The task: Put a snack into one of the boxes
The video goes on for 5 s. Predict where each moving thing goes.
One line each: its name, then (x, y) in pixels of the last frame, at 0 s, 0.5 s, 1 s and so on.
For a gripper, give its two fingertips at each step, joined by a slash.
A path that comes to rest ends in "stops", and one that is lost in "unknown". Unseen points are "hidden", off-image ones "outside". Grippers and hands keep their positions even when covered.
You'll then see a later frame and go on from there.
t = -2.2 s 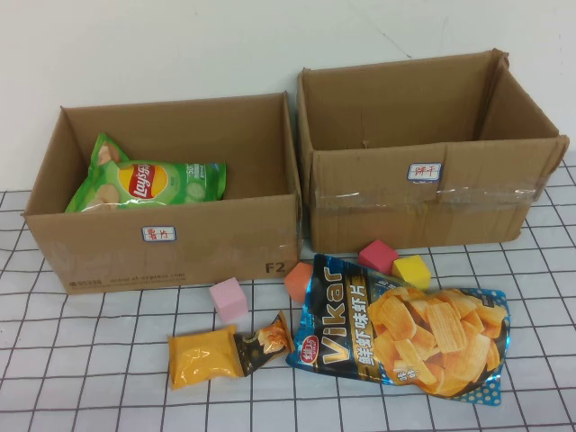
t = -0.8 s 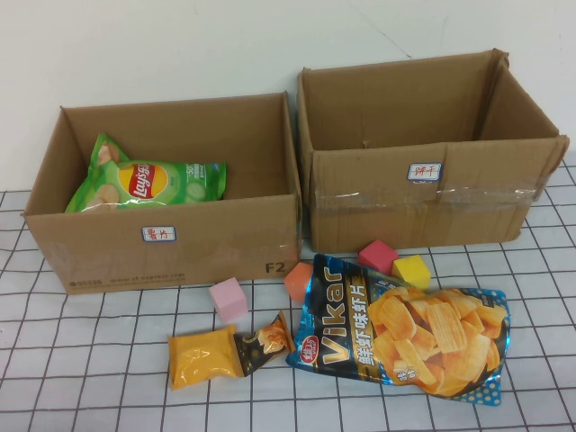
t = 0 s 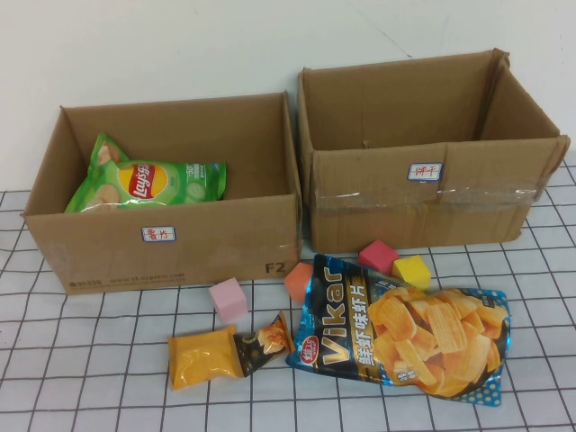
yellow snack packet: (205, 356) (205, 356) (205, 356) (205, 356) (204, 360) (209, 355) (258, 265) (330, 165) (367, 131) hidden hidden
robot's left gripper: outside outside (160, 358)/(160, 358) (203, 340)/(242, 375) (221, 342)/(258, 384) (219, 371)/(242, 394) (258, 297)/(287, 312) (366, 55)/(401, 58) (368, 102)/(414, 117) (328, 101)/(329, 101) (275, 251)/(275, 251)

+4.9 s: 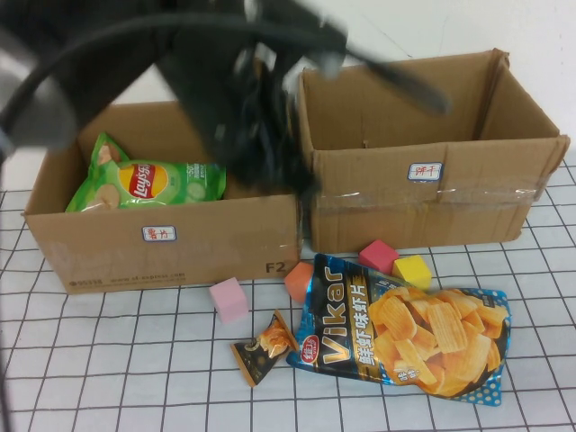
small black and orange snack packet: (265, 348) (265, 348) (265, 348) (267, 342) (335, 243) (419, 40) hidden hidden hidden hidden hidden
blue Vikar shrimp chips bag: (399, 331) (399, 331) (399, 331) (399, 331) (399, 331) (399, 331) (399, 331) (398, 331) (397, 331) (378, 325) (355, 329)
orange foam cube: (302, 283) (302, 283) (302, 283) (302, 283) (302, 283) (302, 283) (302, 283) (302, 283) (302, 283) (293, 283) (287, 285)
robot's left gripper: (292, 192)/(293, 192) (262, 332)/(272, 344) (275, 344)/(305, 383) (279, 357)/(292, 374) (354, 258)/(369, 270) (444, 56)/(463, 71) (390, 70)/(416, 80) (324, 47)/(325, 47) (252, 197)/(252, 197) (139, 296)/(139, 296) (97, 356)/(97, 356)
robot's right gripper: outside outside outside outside outside outside outside (524, 310)/(559, 311) (476, 330)/(505, 336) (457, 338)/(461, 340) (431, 325)/(431, 325)

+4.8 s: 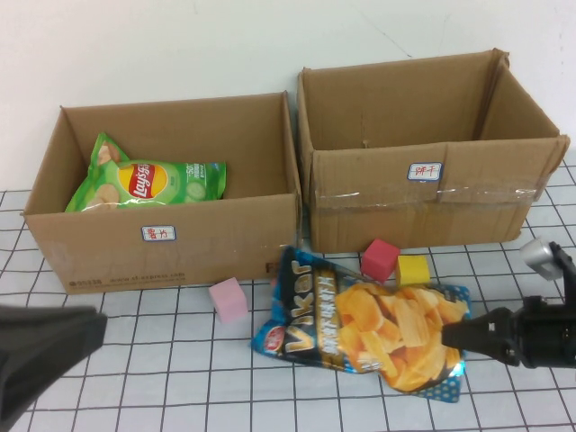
blue Vikar shrimp chips bag: (364, 325) (343, 334) (350, 329) (353, 330) (353, 331) (345, 337) (332, 347) (323, 315) (273, 217) (193, 95) (197, 130)
orange foam cube: (287, 285) hidden (267, 300) (268, 299) (268, 298) (265, 295) (266, 298) hidden hidden (267, 301) (267, 301)
robot's left gripper: (107, 339)/(107, 339) (83, 349)/(83, 349) (71, 340)/(71, 341) (69, 356)/(69, 356) (77, 362)/(77, 362) (79, 364)/(79, 364) (81, 364)/(81, 364) (76, 351)/(76, 351) outside outside outside
robot's right gripper: (445, 335)/(446, 336) (428, 321)/(428, 321) (432, 305)/(433, 305) (440, 324)/(469, 318) (422, 308)/(447, 302) (396, 320)/(411, 315) (386, 312)/(386, 312) (389, 268)/(390, 268) (335, 126)/(335, 126) (248, 4)/(249, 4) (223, 86)/(243, 81)

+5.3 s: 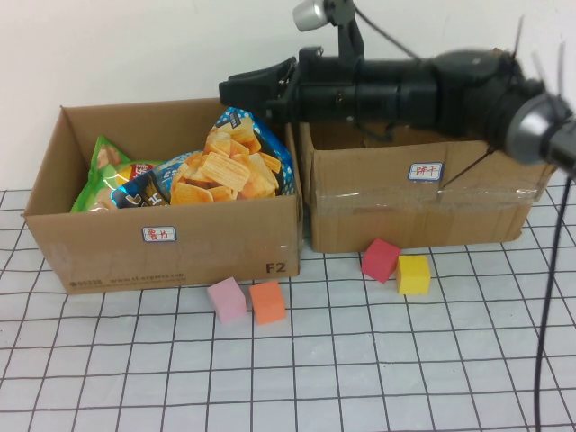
robot's right gripper: (222, 91)/(229, 86) (331, 62)/(331, 62) (484, 87)/(484, 87) outside outside stops

